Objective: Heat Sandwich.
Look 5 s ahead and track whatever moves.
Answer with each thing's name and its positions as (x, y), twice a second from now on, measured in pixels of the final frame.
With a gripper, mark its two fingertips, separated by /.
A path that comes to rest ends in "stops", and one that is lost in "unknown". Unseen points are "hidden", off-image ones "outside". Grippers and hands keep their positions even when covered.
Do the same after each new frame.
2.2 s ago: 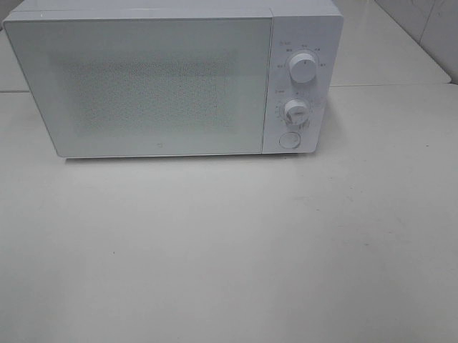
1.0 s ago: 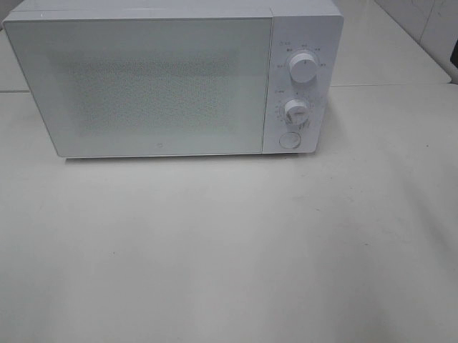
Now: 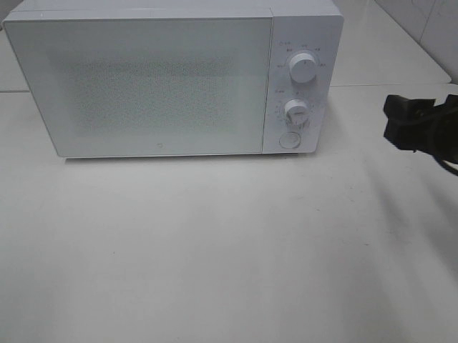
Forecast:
black robot gripper: (389, 102)/(393, 102) (331, 142)/(336, 142) (310, 151)/(315, 151) (318, 143)/(321, 146) (325, 152)/(327, 156) (332, 161)/(334, 165) (326, 164)/(327, 169) (304, 162)/(305, 167) (297, 143)/(297, 147) (291, 136)/(292, 140) (290, 136)/(291, 141)

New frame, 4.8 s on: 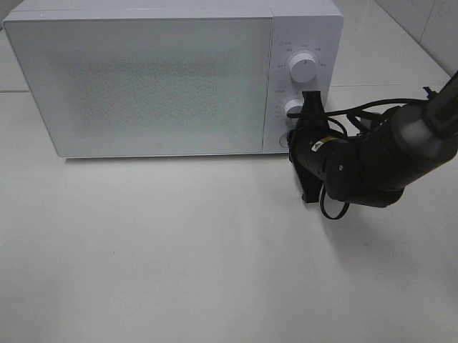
white microwave door: (149, 87) (149, 87) (144, 94) (119, 126) (98, 152) (91, 157) (85, 162) (80, 166) stops
black robot gripper: (290, 136)/(291, 140) (290, 137)/(291, 141) (288, 137)/(289, 141) (287, 136)/(287, 140) (286, 136)/(286, 140) (286, 142)/(287, 146) (286, 148)/(287, 152) (283, 158)/(285, 162) (285, 185)/(288, 188) (313, 210)/(317, 212) (331, 223)/(336, 227)

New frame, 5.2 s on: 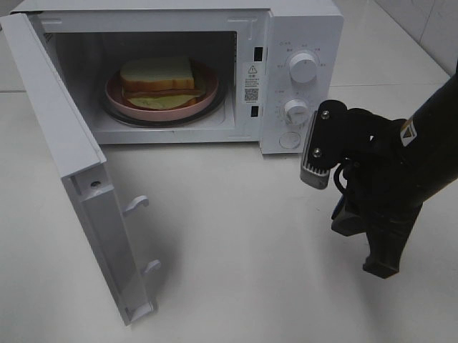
black robot gripper: (333, 225)/(339, 230) (341, 240)/(353, 244) (347, 257)/(369, 253) (322, 219)/(338, 205) (296, 181)/(306, 156) (262, 160)/(267, 131) (223, 152)/(227, 123) (193, 144)/(197, 116) (174, 134)/(177, 107) (163, 129)/(167, 103) (160, 131)/(163, 108)

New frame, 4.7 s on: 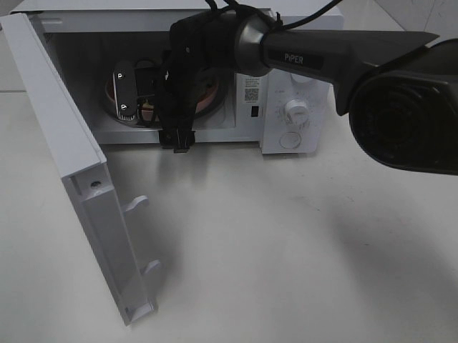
pink plate with sandwich: (162, 89) (162, 89) (160, 90) (165, 94) (169, 99) (172, 104) (172, 111) (184, 119) (210, 128) (242, 147) (269, 159)
black robot gripper: (162, 130)/(165, 105) (158, 132)/(161, 109) (162, 121)/(162, 115) (173, 124)/(173, 118) (184, 127)/(183, 121) (195, 132)/(194, 126) (205, 144)/(203, 137) (222, 155)/(220, 148) (250, 169)/(248, 161) (282, 194)/(278, 185) (307, 219)/(300, 205)

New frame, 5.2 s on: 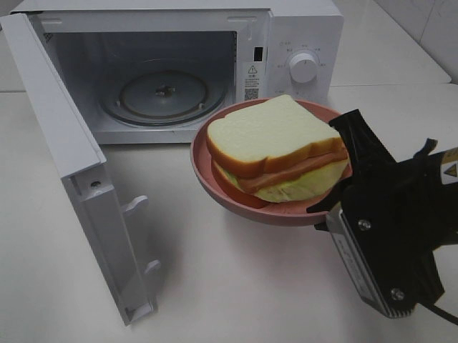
pink plate with sandwich: (278, 161) (307, 164) (356, 150) (406, 140) (447, 146) (457, 151) (457, 171) (457, 191) (457, 214) (457, 234) (457, 243)
black robot gripper: (316, 227)/(307, 210) (346, 238)/(338, 220) (381, 223)/(376, 203) (418, 210)/(416, 190) (455, 204)/(453, 190) (457, 203)/(457, 191) (457, 216)/(457, 205) (457, 229)/(457, 219) (455, 240)/(457, 230) (442, 246)/(450, 239) (424, 250)/(439, 242)

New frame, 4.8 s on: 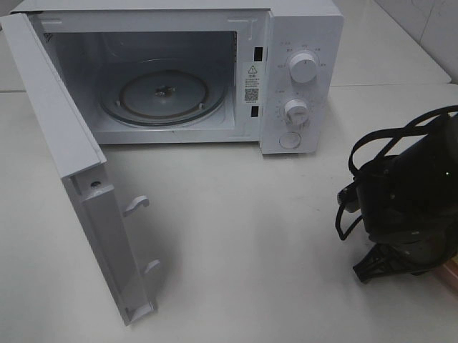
black robot gripper: (429, 250)/(439, 244) (418, 250)/(439, 241) (407, 250)/(440, 238) (408, 241)/(447, 229) (418, 228)/(457, 216) (445, 202)/(457, 191) outside outside outside outside outside

